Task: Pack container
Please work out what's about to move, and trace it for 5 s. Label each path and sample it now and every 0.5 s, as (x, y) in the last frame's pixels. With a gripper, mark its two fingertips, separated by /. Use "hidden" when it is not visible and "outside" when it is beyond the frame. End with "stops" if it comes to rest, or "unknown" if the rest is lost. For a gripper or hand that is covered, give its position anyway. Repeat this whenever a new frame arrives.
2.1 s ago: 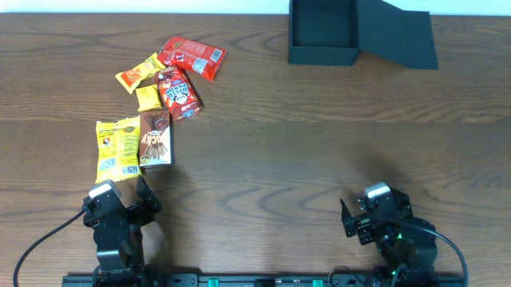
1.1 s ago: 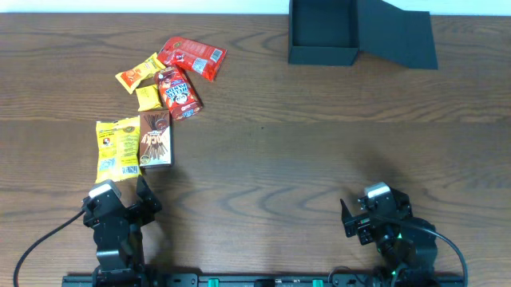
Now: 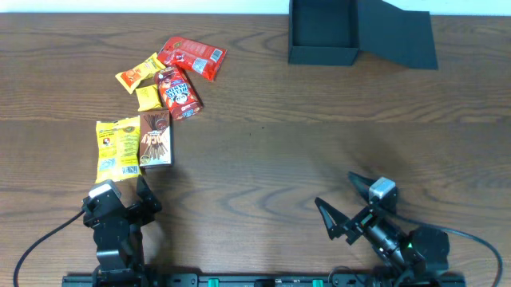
dark box with hinged lid: (359, 33) (359, 33) (359, 33) (359, 33) (359, 33) (359, 34) (359, 35) (358, 43) (347, 61) (338, 78) (337, 80)
robot's right gripper: (317, 200)/(346, 176) (317, 187)/(336, 176) (314, 116)/(334, 125) (303, 59)/(329, 78) (302, 22)/(327, 44) (302, 17)/(329, 33) (304, 33)/(333, 42) (303, 56)/(333, 59) (305, 89)/(337, 84) (292, 115)/(319, 95) (293, 89)/(326, 65)

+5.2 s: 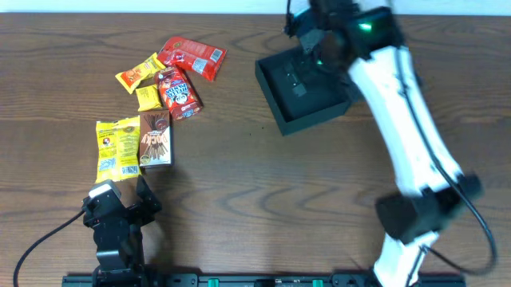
dark box with hinged lid: (336, 81) (336, 81) (336, 81) (327, 77) (313, 79) (285, 89) (268, 98) stops
robot's left gripper: (105, 193)/(142, 177) (105, 193)/(142, 177) (105, 193)/(142, 177) (105, 193)/(142, 177) (105, 193)/(142, 177) (105, 193)/(142, 177) (105, 193)/(142, 177) (105, 193)/(142, 177) (105, 193)/(142, 177) (105, 193)/(142, 177) (130, 187)/(163, 175)
robot's right gripper: (286, 79)/(322, 55) (277, 96)/(318, 100) (285, 110)/(313, 122) (301, 124)/(311, 129) (321, 132)/(328, 133) (319, 134)/(325, 132) (314, 138)/(318, 137) (311, 144)/(311, 144) (300, 143)/(331, 141) (283, 57)/(330, 45) (273, 85)/(308, 62)

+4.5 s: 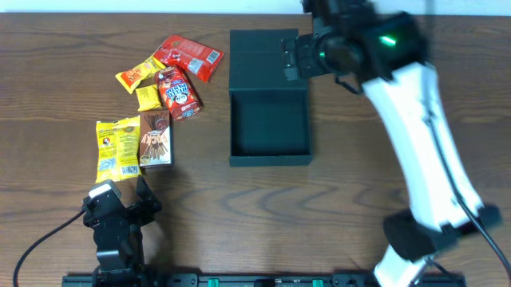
robot's left gripper: (105, 193)/(142, 177) (130, 187)/(163, 175) (145, 179)/(173, 169) (107, 183)/(147, 168) (97, 166)/(138, 156) (93, 156)/(132, 146) (138, 130)/(173, 125) (151, 128)/(181, 122) (145, 132)/(179, 123) (139, 141)/(172, 128) (136, 137)/(169, 124)
robot's right gripper: (283, 57)/(330, 45) (273, 85)/(308, 62) (277, 67)/(313, 44) (298, 57)/(336, 37) (339, 42)/(380, 28) (361, 38)/(402, 29) (358, 38)/(398, 29) stops

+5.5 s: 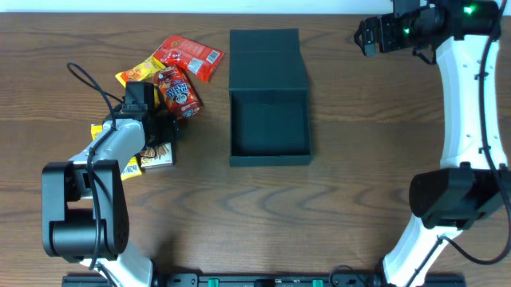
brown Pocky box: (156, 140) (156, 136) (165, 109) (232, 103) (267, 112) (265, 128) (266, 128) (260, 129) (254, 130) (250, 130) (247, 130)
robot's left gripper: (142, 143)/(174, 131) (144, 140)/(171, 130) (148, 109)/(177, 102) (224, 94)/(254, 94) (262, 106)/(290, 106) (247, 116)/(276, 114) (288, 113)/(288, 113) (286, 125)/(287, 125) (273, 123)/(274, 123) (268, 114)/(269, 114) (265, 119)/(266, 119)
robot's right gripper: (356, 38)/(395, 29) (356, 36)/(395, 28) (357, 28)/(398, 19) (401, 26)/(443, 24) (404, 32)/(446, 32) stops

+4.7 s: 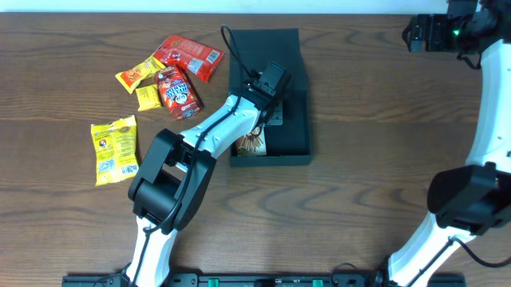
large yellow snack bag: (116, 150) (116, 150) (116, 150) (116, 150) (116, 150) (116, 150) (116, 150) (113, 146) (208, 96) (255, 89) (270, 111)
robot's left gripper: (266, 114)/(266, 114) (262, 124)/(263, 124) (267, 85)/(267, 85) (157, 82)/(158, 82) (121, 112)/(122, 111) (104, 150)/(137, 139) (107, 160)/(140, 149) (120, 151)/(123, 149) (183, 84)/(185, 84) (278, 107)/(280, 107) (279, 119)/(291, 116)
robot's right gripper: (404, 34)/(446, 34) (404, 34)/(446, 34) (404, 34)/(446, 34) (404, 35)/(446, 35) (404, 35)/(446, 35) (402, 36)/(444, 36) (401, 43)/(442, 43) (400, 43)/(442, 44) (403, 40)/(445, 42) (430, 42)/(473, 51) (430, 43)/(473, 51)

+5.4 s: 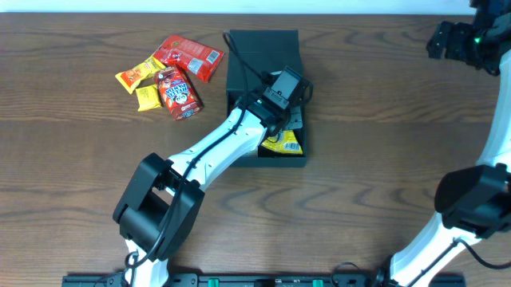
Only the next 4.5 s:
red snack bag with barcode: (188, 57) (188, 57) (188, 57) (188, 57) (188, 57) (188, 57) (188, 56) (190, 55) (229, 66) (271, 77)
robot's left gripper: (283, 115)/(292, 114) (283, 129)/(284, 129) (285, 108)/(286, 108) (202, 47)/(228, 39) (195, 70)/(212, 53) (197, 80)/(212, 62) (196, 80)/(209, 63) (199, 66)/(199, 66) (197, 39)/(198, 39) (260, 36)/(261, 36)

